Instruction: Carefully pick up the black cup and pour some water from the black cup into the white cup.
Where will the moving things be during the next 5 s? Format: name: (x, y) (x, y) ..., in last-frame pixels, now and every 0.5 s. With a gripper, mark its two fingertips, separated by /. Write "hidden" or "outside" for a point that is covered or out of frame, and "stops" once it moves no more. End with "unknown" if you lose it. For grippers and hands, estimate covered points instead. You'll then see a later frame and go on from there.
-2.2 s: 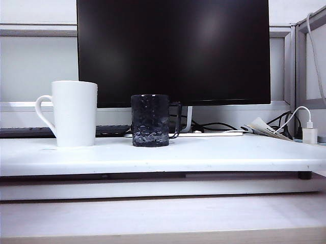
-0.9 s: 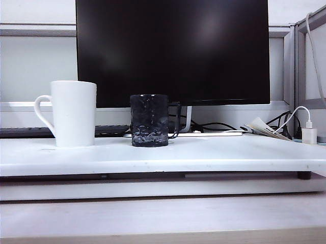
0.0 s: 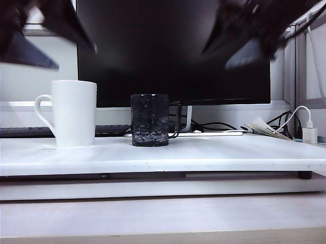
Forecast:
black textured cup: (152, 120) (152, 120) (151, 120) (152, 120) (156, 115) (162, 105) (164, 18) (141, 38) (121, 65) (118, 62) (111, 64)
robot's left gripper: (57, 70)/(94, 54) (59, 66)/(97, 56) (61, 75)/(99, 65) (61, 76)/(99, 67) (61, 78)/(99, 69) (53, 69)/(92, 60) (33, 36)/(70, 29) (46, 88)/(80, 76) (46, 87)/(80, 74) (45, 88)/(80, 74) (34, 88)/(71, 78)
robot's right gripper: (203, 57)/(227, 68) (183, 103)/(205, 110) (170, 111)/(192, 117) (166, 118)/(189, 123) (178, 118)/(180, 119) (181, 106)/(182, 106) (183, 4)/(184, 5) (138, 46)/(139, 46) (135, 54)/(137, 54) (131, 48)/(132, 48) (128, 51)/(129, 51)

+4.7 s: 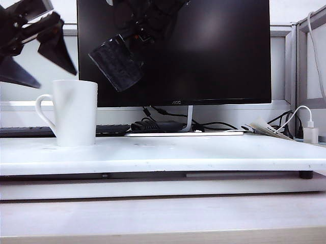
black textured cup: (117, 63) (107, 65) (114, 63) (116, 59) (116, 56) (116, 54) (114, 52) (107, 48) (141, 16) (174, 36) (165, 95)
robot's left gripper: (40, 88)/(75, 76) (34, 88)/(71, 78) (32, 93)/(69, 83) (31, 94)/(69, 84) (30, 96)/(68, 86) (29, 97)/(67, 87) (28, 99)/(66, 89) (27, 100)/(66, 90) (26, 82)/(64, 71) (36, 65)/(73, 51) (41, 68)/(79, 53)
robot's right gripper: (130, 49)/(131, 49) (117, 48)/(118, 48) (120, 45)/(120, 44) (119, 40)/(119, 39) (117, 35)/(118, 34) (117, 33)/(117, 32) (112, 29)/(112, 28) (111, 29)/(111, 28) outside (198, 38)/(199, 38) (188, 95)/(189, 95)

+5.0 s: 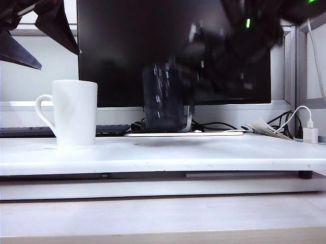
black textured cup: (165, 98) (168, 114) (172, 117) (171, 119) stops
robot's left gripper: (41, 68)/(79, 54) (41, 67)/(78, 55) (41, 67)/(78, 56) (39, 69)/(76, 59) (39, 69)/(76, 59) (33, 65)/(71, 56) outside outside outside outside outside
robot's right gripper: (188, 98)/(189, 99) (189, 116)/(190, 117) (195, 115)/(196, 115) (194, 121)/(195, 121) (190, 130)/(205, 131) (198, 87)/(216, 89) outside outside (299, 73)/(317, 81) outside outside

